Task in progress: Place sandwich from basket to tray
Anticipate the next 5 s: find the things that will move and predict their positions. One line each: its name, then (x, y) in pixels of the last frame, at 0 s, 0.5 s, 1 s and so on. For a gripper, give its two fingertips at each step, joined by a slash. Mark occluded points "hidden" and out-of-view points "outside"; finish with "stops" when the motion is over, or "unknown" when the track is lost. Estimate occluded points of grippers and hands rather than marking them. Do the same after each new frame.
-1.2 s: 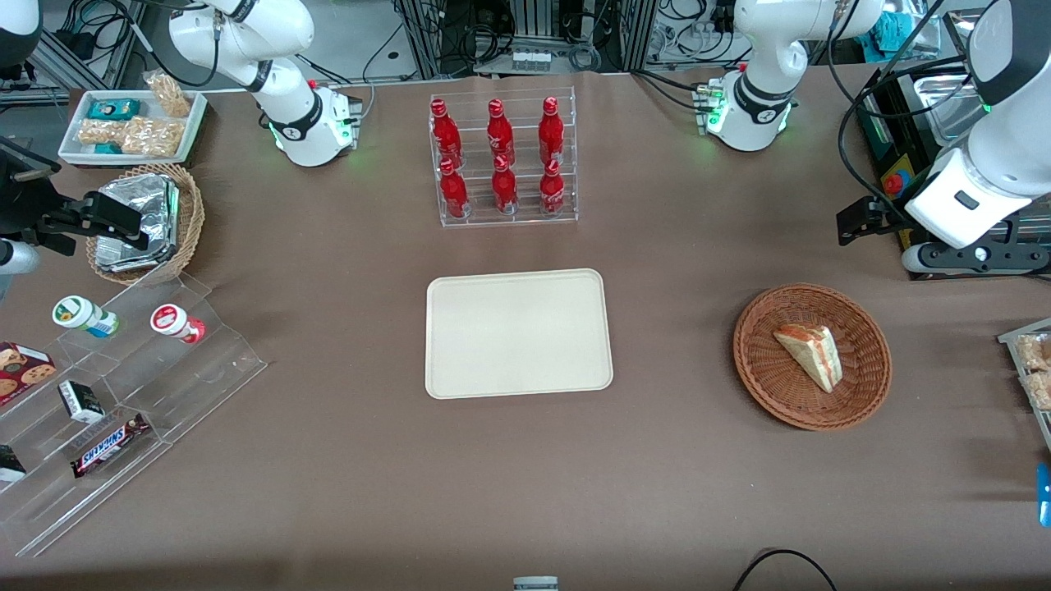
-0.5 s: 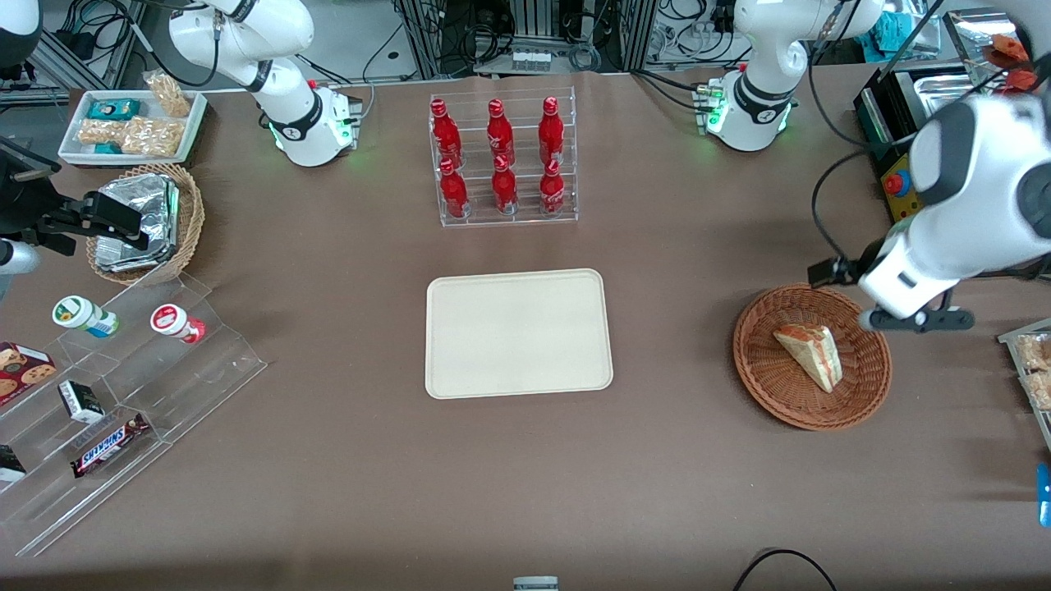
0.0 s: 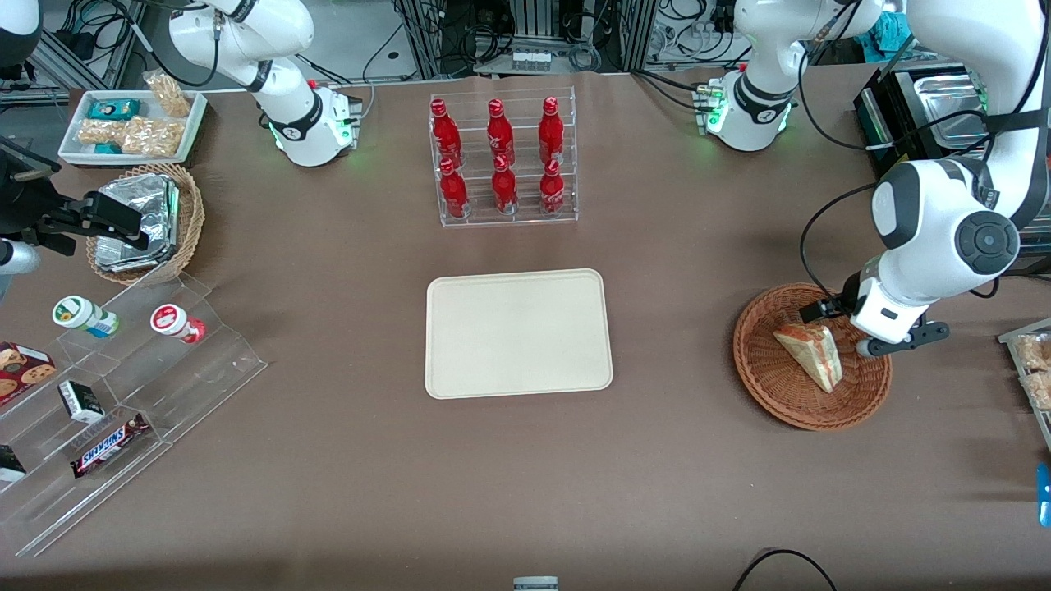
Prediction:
triangular sandwich: (811, 355) (811, 355) (811, 355) (758, 348) (671, 339) (578, 335) (521, 332) stops
gripper: (806, 319)/(851, 306) (805, 350)/(836, 320) (796, 350)/(812, 335) (797, 323)/(804, 319) (678, 308)/(686, 308) (556, 309)/(563, 308) (515, 313)/(522, 312) (508, 314)/(524, 311) (491, 310)/(534, 301) (566, 313)/(613, 297) (686, 281)/(739, 277)

